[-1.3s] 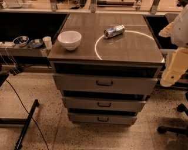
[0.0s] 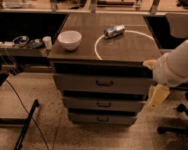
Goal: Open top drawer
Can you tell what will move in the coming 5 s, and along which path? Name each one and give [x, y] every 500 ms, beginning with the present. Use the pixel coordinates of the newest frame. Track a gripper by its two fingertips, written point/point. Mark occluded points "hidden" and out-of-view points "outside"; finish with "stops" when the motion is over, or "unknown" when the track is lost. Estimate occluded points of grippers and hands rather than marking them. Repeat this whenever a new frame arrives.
grey drawer with black handle: [105, 80] [105, 80] [105, 80] [105, 80] [105, 80] [105, 80] [105, 80] [105, 82] [105, 86] [105, 88] [105, 90]
robot gripper with yellow fingers: [143, 64]/[149, 108] [142, 65]/[144, 108] [139, 68]/[140, 107] [134, 70]/[136, 106] [132, 70]/[134, 103] [130, 71]/[132, 100] [129, 74]/[131, 98] [128, 79]/[130, 99] [131, 86]/[133, 108] [133, 90]/[137, 114] [134, 92]/[136, 108]

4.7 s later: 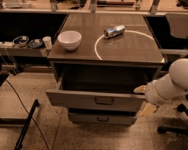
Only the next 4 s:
grey drawer with black handle: [105, 89] [105, 90] [105, 90] [105, 90] [105, 90] [105, 92] [105, 94] [104, 96] [104, 98]
robot gripper with yellow fingers: [134, 91]/[138, 115] [132, 89]/[133, 102] [125, 82]/[126, 84] [116, 80]/[117, 82] [112, 86]/[113, 88] [111, 91]/[112, 93] [110, 95]/[111, 98] [112, 102]/[114, 105] [115, 107]/[118, 110]

